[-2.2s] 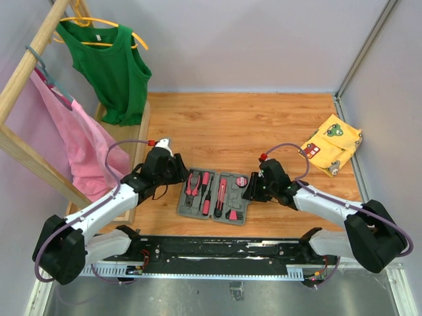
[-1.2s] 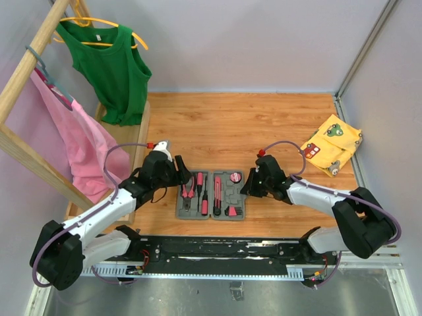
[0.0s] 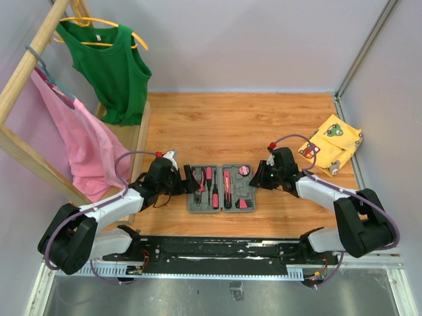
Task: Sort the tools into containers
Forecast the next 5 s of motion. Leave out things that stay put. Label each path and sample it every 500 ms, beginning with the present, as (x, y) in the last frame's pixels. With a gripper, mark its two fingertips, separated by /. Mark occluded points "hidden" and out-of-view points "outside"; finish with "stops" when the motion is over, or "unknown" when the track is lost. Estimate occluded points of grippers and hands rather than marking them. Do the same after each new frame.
gray tool case: (222, 188) (222, 188) (222, 188) (221, 188) (219, 188) (219, 187) (220, 183) (224, 179) (231, 179) (231, 179) (233, 182)
robot's left gripper: (183, 188)/(200, 186) (183, 188)/(200, 185) (183, 188)/(200, 186) (183, 190)/(200, 187) (189, 188)/(205, 185) (188, 190)/(204, 187) (189, 179)/(205, 176) (201, 166)/(216, 164) (221, 167)/(234, 168) (225, 168)/(238, 169) (226, 172)/(239, 173)

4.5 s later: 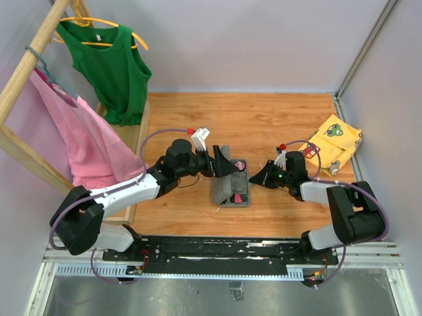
robot's left gripper: (225, 168)/(238, 169) (225, 172)/(239, 174) (215, 173)/(232, 174) (209, 179)/(226, 181) (211, 190)/(225, 190) (208, 183)/(220, 183) (202, 178)/(218, 178) (204, 176)/(216, 176) (206, 175)/(218, 175) stops
robot's right gripper: (250, 181)/(251, 181) (250, 182)/(251, 182) (252, 181)/(255, 183) (253, 179)/(261, 181) (244, 194)/(250, 196) (235, 184)/(241, 186) (239, 177)/(249, 179) (236, 175)/(245, 176) (236, 171)/(242, 171) stops

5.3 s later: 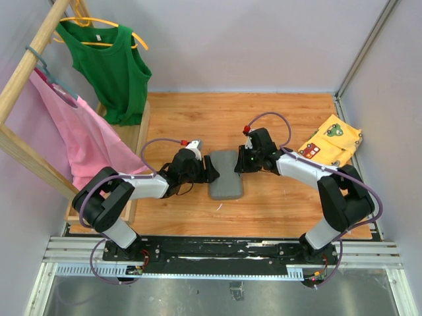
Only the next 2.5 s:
pink shirt: (91, 141) (91, 141) (91, 141) (90, 142) (86, 145) (79, 148)
robot's left gripper: (208, 174)/(219, 175) (208, 174)/(219, 175) (208, 174)/(219, 174) (198, 169)/(216, 170) (175, 161)/(197, 159) (154, 165)/(176, 159)
robot's right gripper: (235, 170)/(239, 170) (235, 170)/(238, 169) (234, 169)/(240, 168) (242, 178)/(258, 173) (255, 181)/(277, 176) (278, 178)/(302, 176)

